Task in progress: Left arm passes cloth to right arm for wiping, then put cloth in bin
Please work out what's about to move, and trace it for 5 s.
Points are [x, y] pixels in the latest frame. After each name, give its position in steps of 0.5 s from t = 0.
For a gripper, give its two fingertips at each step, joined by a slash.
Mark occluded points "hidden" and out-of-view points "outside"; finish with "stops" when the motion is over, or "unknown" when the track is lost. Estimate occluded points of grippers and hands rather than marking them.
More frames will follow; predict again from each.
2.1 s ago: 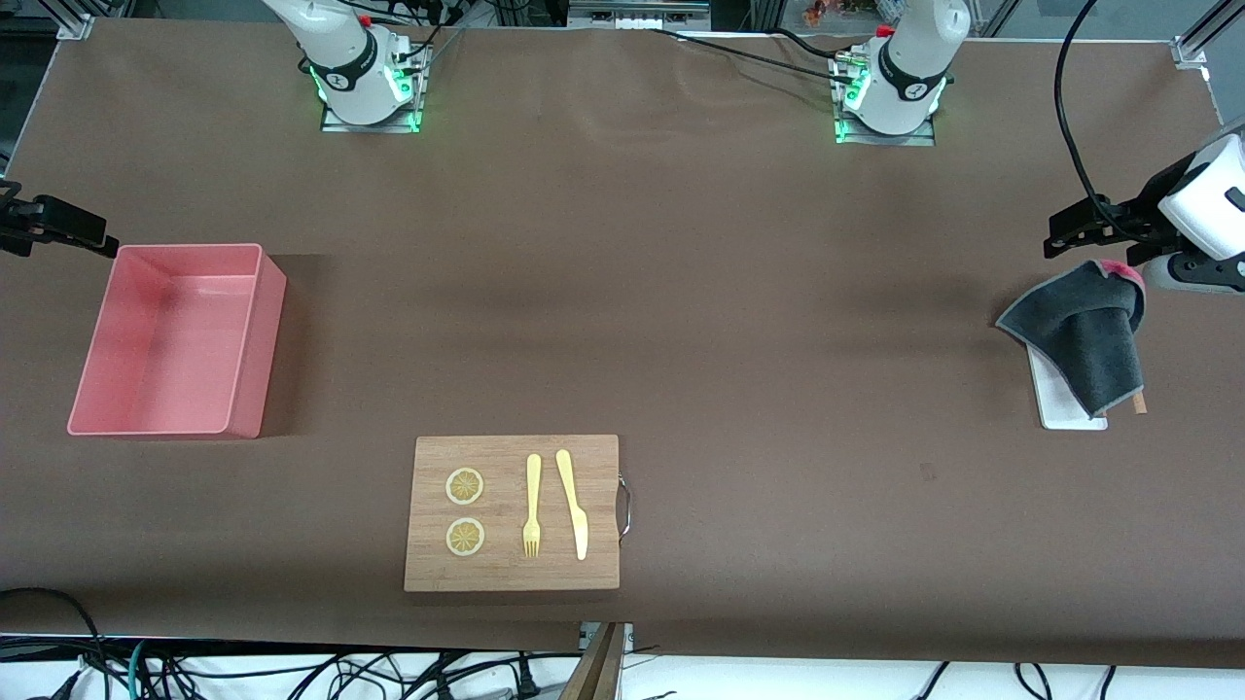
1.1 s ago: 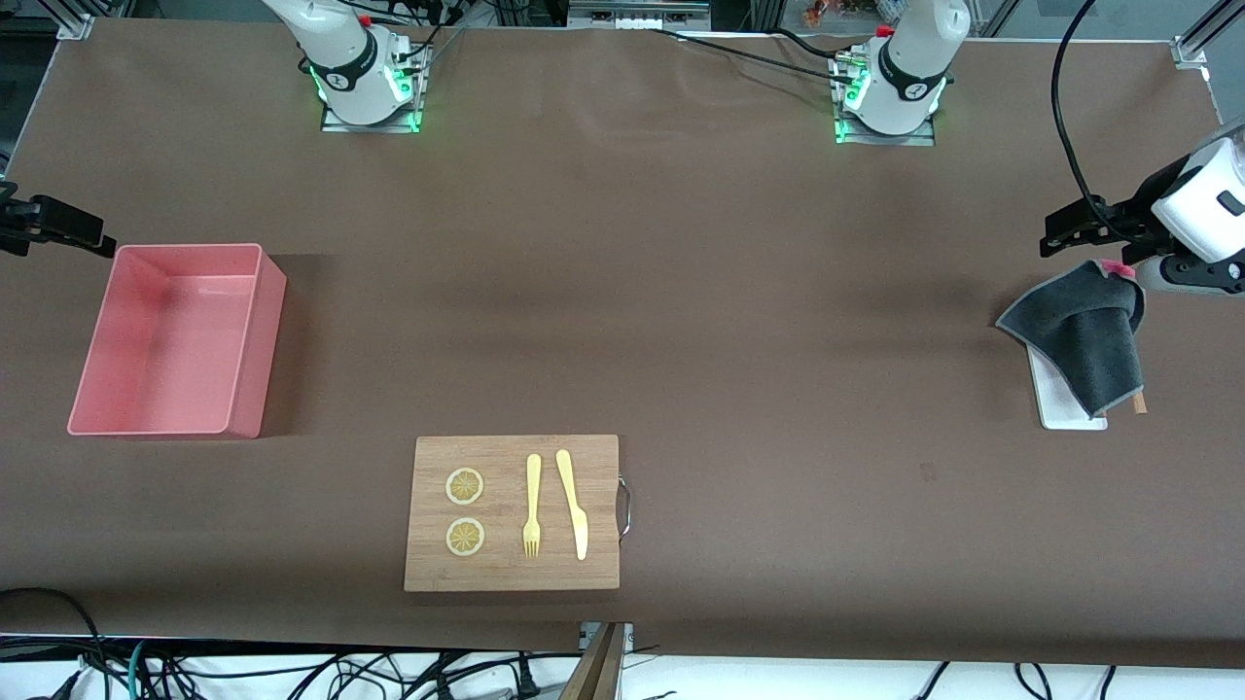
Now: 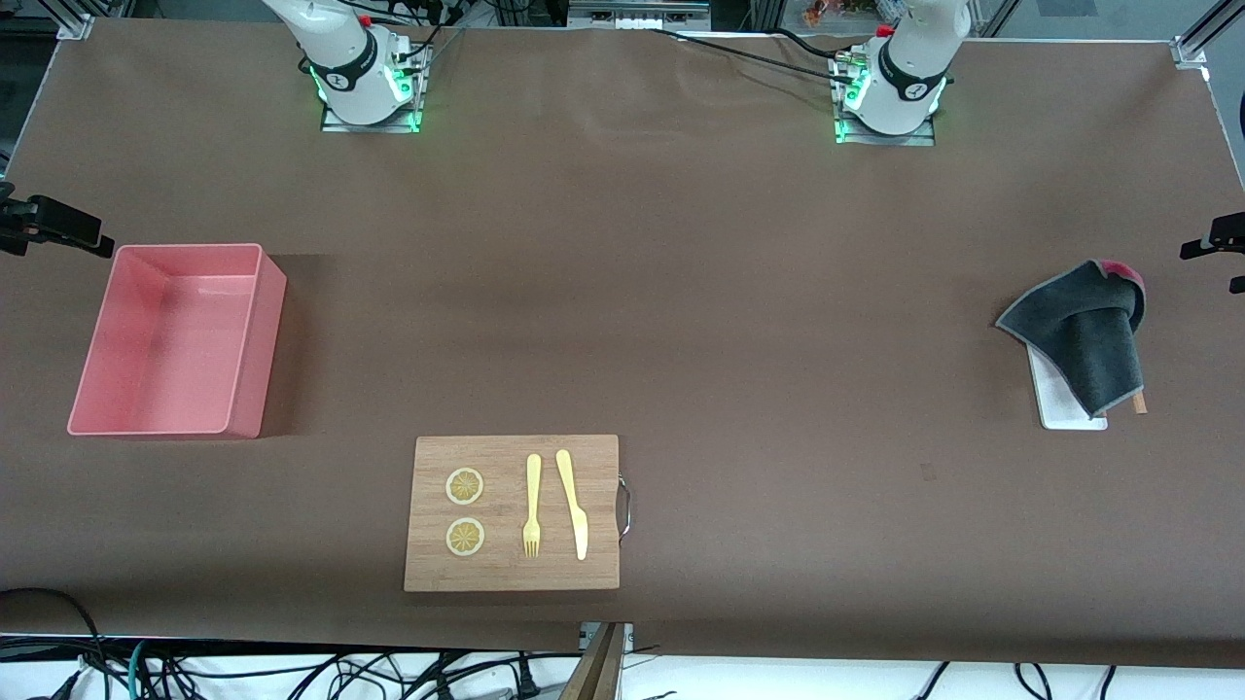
dark grey cloth: [1082, 331] [1082, 331] [1082, 331] [1082, 331] [1082, 331] [1082, 331] [1082, 331] [1082, 331] [1091, 331] [1107, 333] [1146, 337]
robot's left gripper: [1184, 252]/[1232, 282] [1190, 271]/[1220, 315] [1181, 294]/[1206, 343] [1166, 295]/[1192, 344] [1126, 311]/[1149, 359] [1109, 318]/[1130, 364] [1111, 338]/[1122, 360] [1105, 349]/[1107, 355] [1127, 354]/[1127, 354] [1198, 327]/[1198, 328] outside
robot's right gripper: [28, 247]/[108, 250] [28, 247]/[108, 250] [22, 246]/[100, 250] [22, 246]/[101, 250] [23, 246]/[101, 250] [26, 247]/[104, 250] [29, 247]/[107, 250] [34, 248]/[112, 251] [43, 250]/[121, 251] [58, 256]/[134, 256] [64, 261]/[139, 261]

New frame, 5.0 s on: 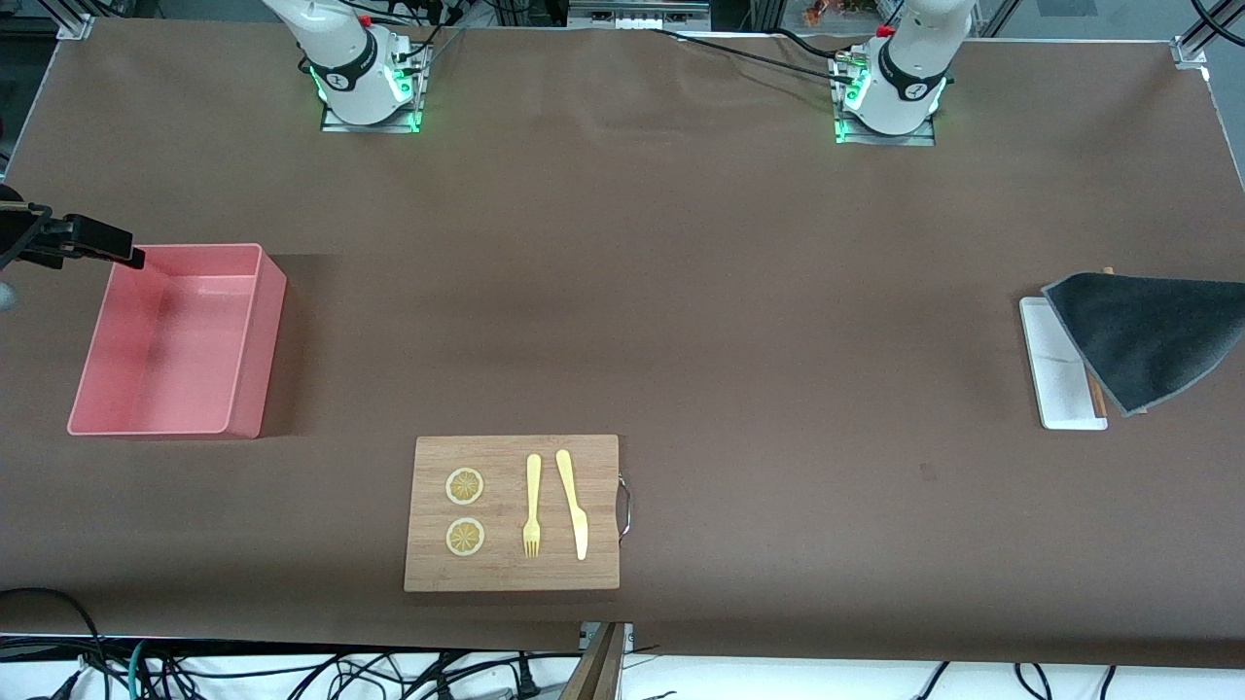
dark grey cloth: [1148, 336] [1108, 352] [983, 363] [859, 373] [780, 379] [676, 372] [628, 330] [610, 314] stops
robot's left gripper: outside [1178, 305]/[1179, 306] [1037, 314]/[1037, 314] [913, 331]/[914, 331] [804, 332]/[805, 331] [698, 317]/[699, 317] [644, 280]/[645, 280] [622, 263]/[623, 263] [610, 245]/[612, 246] stops
robot's right gripper: [64, 261]/[139, 261] [72, 265]/[145, 266] [79, 264]/[152, 264] [143, 278]/[214, 282] [265, 312]/[324, 328] [375, 345]/[426, 372] [458, 342]/[501, 371] [508, 336]/[537, 374] [532, 334]/[555, 376] [554, 319]/[580, 360] [562, 310]/[588, 352]

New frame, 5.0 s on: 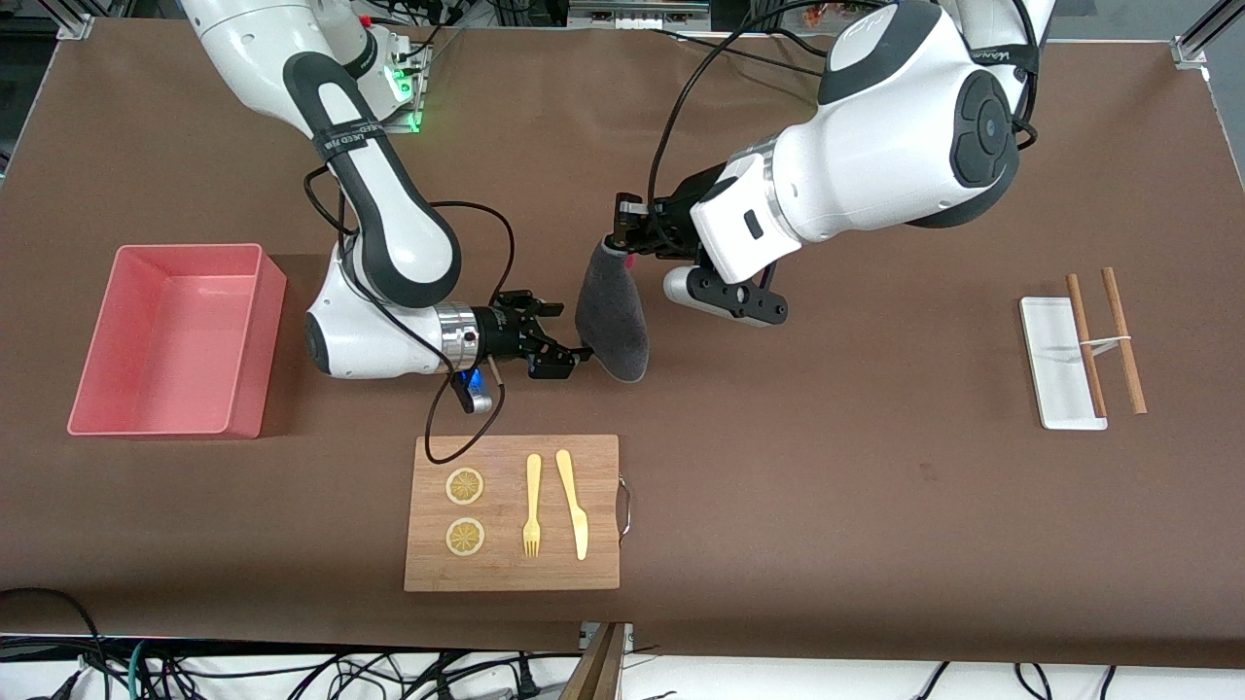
dark grey cloth: [613, 315] [617, 313] [615, 311] [616, 308] [619, 303] [615, 303] [592, 333] [570, 363] [556, 361] [525, 353] [492, 344]
robot's left gripper: [609, 244]/[610, 245] [608, 244]/[610, 244] [608, 245]/[609, 245] [603, 243]/[604, 244] [603, 244]/[604, 244] [603, 244]/[604, 244] [592, 241]/[623, 252] [597, 242]/[660, 264] [770, 266]/[826, 295] [952, 289]/[1013, 323] [1122, 297]/[1202, 330]
robot's right gripper: [562, 311]/[588, 352] [575, 304]/[600, 347] [577, 298]/[596, 345] [587, 298]/[605, 340] [598, 302]/[611, 332] [607, 317]/[608, 318] [607, 322]/[607, 323] [582, 332]/[583, 332] [538, 320]/[539, 321] [491, 305]/[492, 305] [427, 311]/[428, 311]

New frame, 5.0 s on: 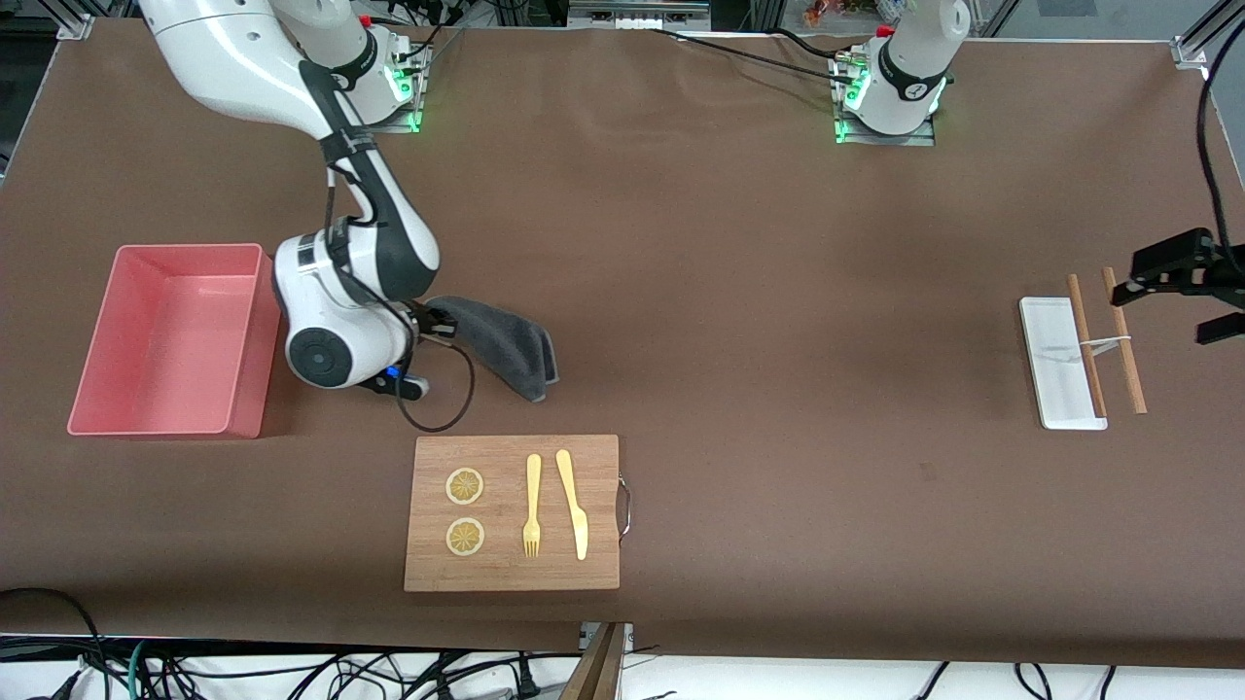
dark grey cloth: [496, 344] [416, 336] [377, 338] [388, 342] [406, 344] [462, 343] [516, 342] [544, 332] [486, 344] [344, 287] [207, 275]
robot's left gripper: [1117, 297]/[1196, 330] [1121, 271]/[1209, 293] [1103, 251]/[1187, 261] [1097, 259]/[1180, 268] stops
robot's right gripper: [431, 310]/[432, 311] [345, 314]/[346, 315] [290, 326]/[291, 326] [309, 350]/[310, 350] [373, 359]/[374, 359] [435, 358]/[436, 359] [508, 358]/[508, 359] [523, 352]/[524, 353] [442, 322]/[444, 322] [286, 263]/[287, 264] [135, 248]/[136, 248]

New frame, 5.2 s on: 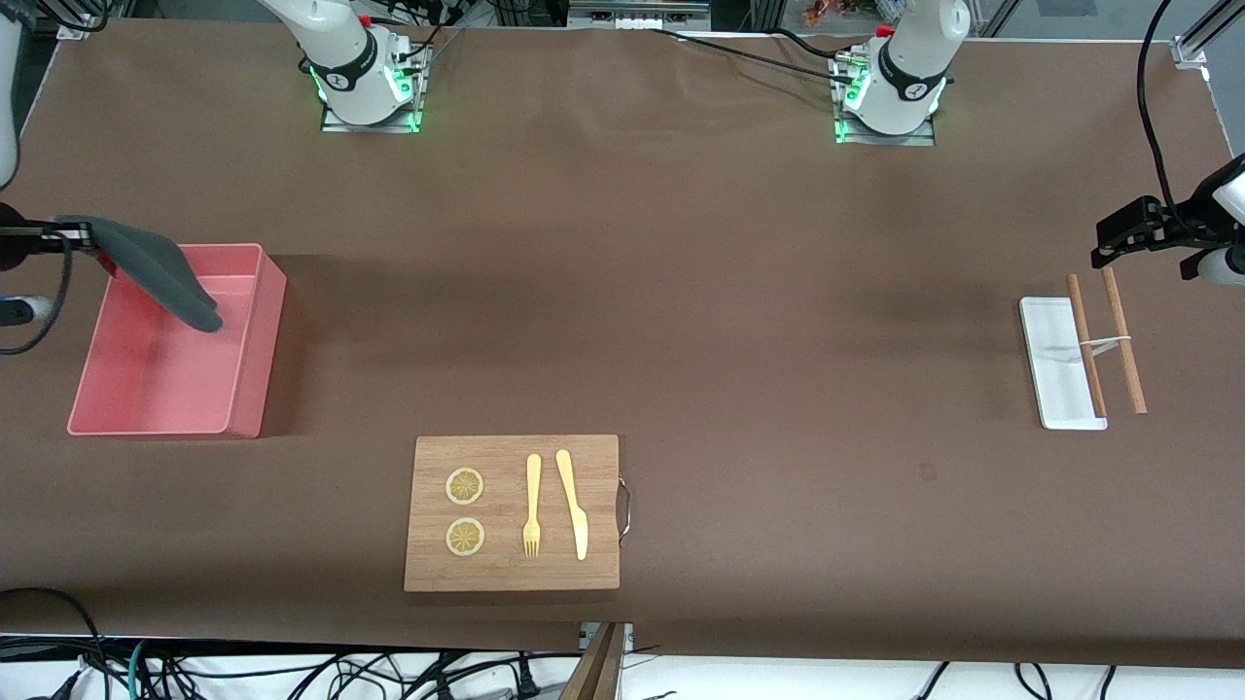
dark grey cloth: [156, 270] [167, 284] [178, 298] [188, 309] [192, 310] stops
robot's right gripper: [93, 240]/[94, 240] [76, 251]/[77, 251] [110, 274]/[111, 274] [152, 292]/[153, 292] [179, 306]/[180, 306] [176, 316]/[199, 316] [112, 325]/[169, 324] [78, 301]/[146, 290] [6, 276]/[91, 261] [17, 216]/[109, 205] [72, 189]/[156, 192]

